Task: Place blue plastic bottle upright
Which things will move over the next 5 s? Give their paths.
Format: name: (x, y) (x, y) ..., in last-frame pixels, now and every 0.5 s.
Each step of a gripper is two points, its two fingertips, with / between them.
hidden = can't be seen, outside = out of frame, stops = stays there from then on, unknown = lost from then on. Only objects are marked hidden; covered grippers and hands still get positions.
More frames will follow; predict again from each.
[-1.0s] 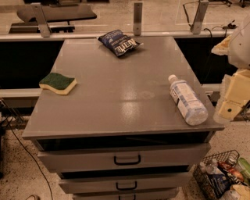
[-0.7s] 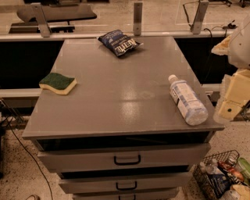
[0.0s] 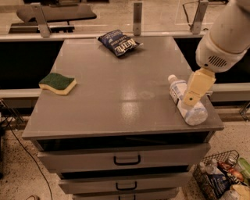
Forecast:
clear plastic bottle with white cap: (188, 101) (188, 101) (188, 101) (188, 101) (188, 101) (189, 101) (191, 101) (185, 91) (176, 73) (170, 61) (167, 59)
robot gripper with yellow fingers: (186, 106)/(202, 59) (174, 97)/(199, 61) (167, 93)/(201, 66) (161, 96)/(204, 78) (162, 98)/(201, 86) (167, 99)/(196, 90) (173, 98)/(193, 89) (166, 88)/(185, 79) (157, 72)/(173, 62) (151, 59)/(166, 49) (148, 58)/(163, 48)

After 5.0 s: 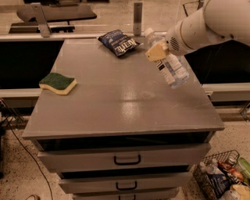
clear plastic bottle with white cap: (167, 59) (161, 51) (152, 43) (145, 41) (140, 43) (142, 47) (142, 52) (142, 55) stops
robot gripper with yellow fingers: (148, 58)/(163, 48) (144, 47)/(157, 38) (138, 38)/(150, 30) (134, 36)/(145, 28) (129, 39)/(143, 30) (131, 44)/(144, 34) (131, 48)/(145, 37) (130, 54)/(145, 41) (128, 62)/(145, 43) (148, 67)/(168, 42) (168, 71)/(190, 42)

